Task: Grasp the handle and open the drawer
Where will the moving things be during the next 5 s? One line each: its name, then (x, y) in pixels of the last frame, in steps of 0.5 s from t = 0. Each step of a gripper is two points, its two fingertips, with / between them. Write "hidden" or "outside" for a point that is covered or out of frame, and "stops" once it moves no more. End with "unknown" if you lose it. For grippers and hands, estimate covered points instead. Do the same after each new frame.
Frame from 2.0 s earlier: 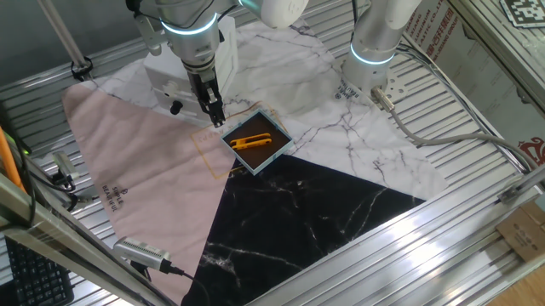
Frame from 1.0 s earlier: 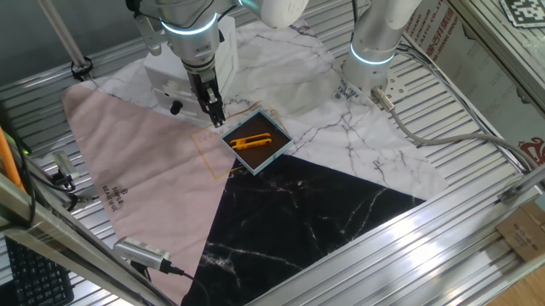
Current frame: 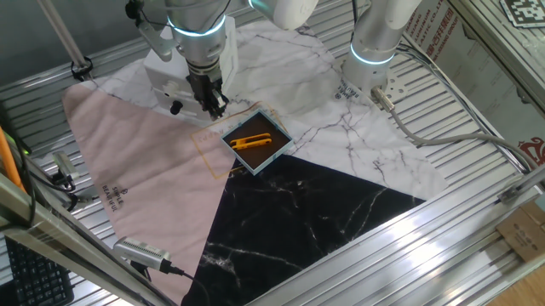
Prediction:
gripper: (215, 119)/(205, 108) (210, 114)/(210, 114) (210, 114)/(210, 114) (209, 114)/(209, 114) (210, 113)/(210, 113) (210, 114)/(210, 114) (210, 114)/(210, 114) (203, 123)/(203, 123) (194, 126)/(194, 126) (183, 128)/(183, 128) (174, 131)/(174, 131)

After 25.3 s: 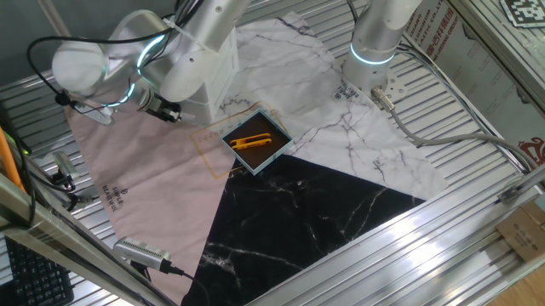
white plastic drawer: (193, 94) (193, 94) (192, 96) (191, 98) (190, 99) (190, 101) (189, 102) (189, 103) (188, 105) stops
gripper: (176, 118)/(170, 115) (175, 119)/(169, 117) (174, 121)/(168, 118) (173, 122)/(167, 119) (173, 124)/(167, 121) (171, 126)/(165, 123) (171, 127)/(165, 124) stops

